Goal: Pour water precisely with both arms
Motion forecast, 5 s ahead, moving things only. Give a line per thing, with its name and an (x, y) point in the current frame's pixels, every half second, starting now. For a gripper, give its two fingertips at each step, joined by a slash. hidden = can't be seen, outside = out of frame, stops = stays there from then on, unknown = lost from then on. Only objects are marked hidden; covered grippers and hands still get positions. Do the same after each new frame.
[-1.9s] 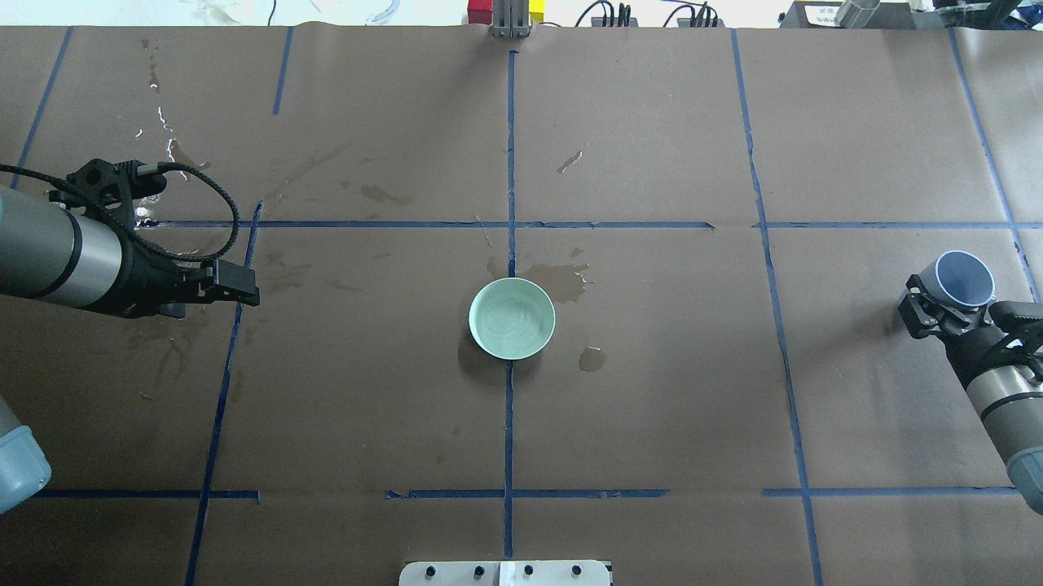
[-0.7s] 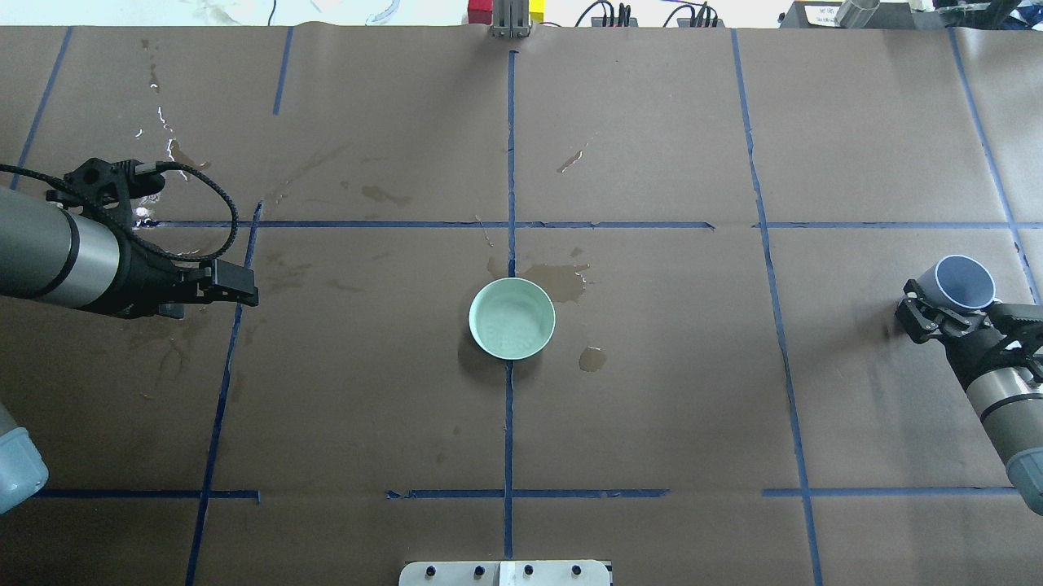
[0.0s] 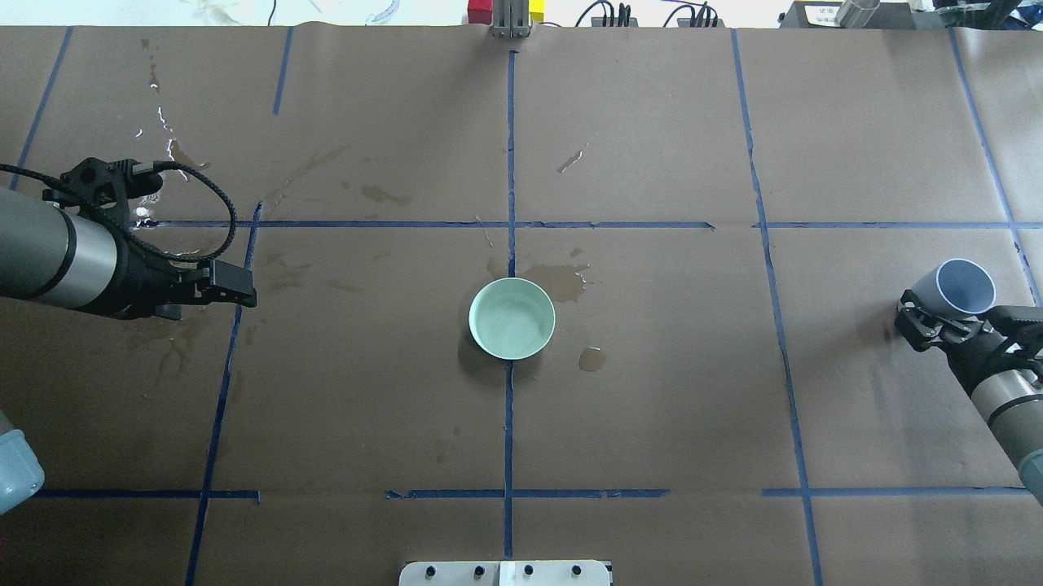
robot's left gripper: (183, 310)/(252, 298) (183, 310)/(252, 298) (183, 310)/(252, 298) (184, 312)/(254, 300) (191, 316)/(260, 305) (202, 321)/(270, 311) (276, 320)/(343, 312) (380, 344)/(446, 334) (416, 342)/(479, 332) (431, 337)/(489, 325) (440, 334)/(493, 322)
robot's right gripper: (907, 294)/(969, 298) (910, 310)/(971, 312) (914, 338)/(974, 340) (937, 360)/(999, 360) (995, 359)/outside outside outside outside outside stops

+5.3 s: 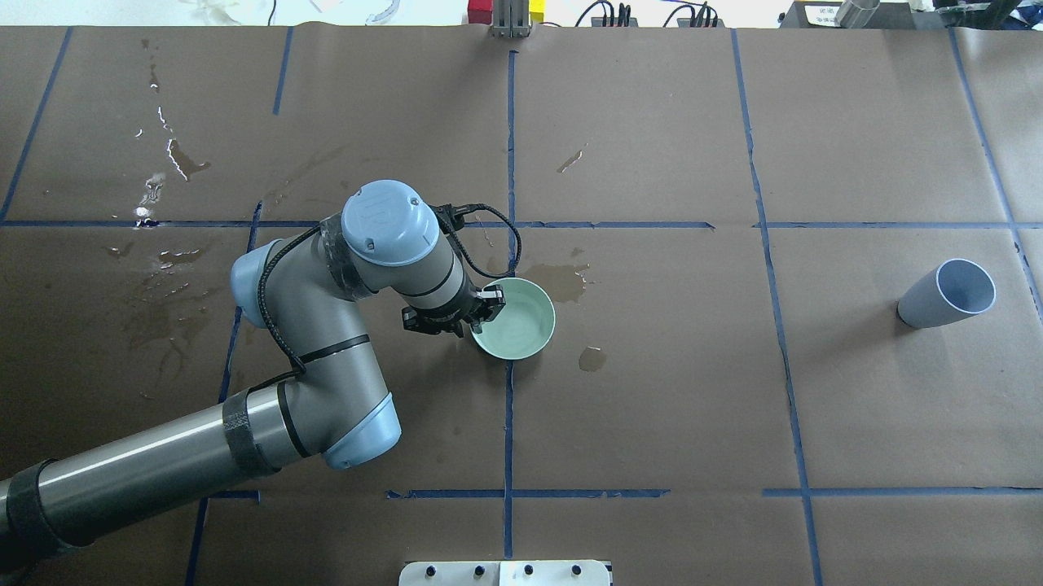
mint green bowl: (512, 317) (515, 313) (463, 294) (361, 295) (251, 291) (136, 281) (98, 296) (87, 309) stops
robot's left gripper: (456, 332)/(482, 326) (475, 322)/(476, 322) (428, 305)/(429, 305) (333, 303)/(335, 303) (215, 295)/(217, 295) (98, 282)/(99, 282) (63, 299)/(64, 299) (51, 311)/(52, 311) (43, 315)/(52, 315) (4, 284)/(53, 283) outside

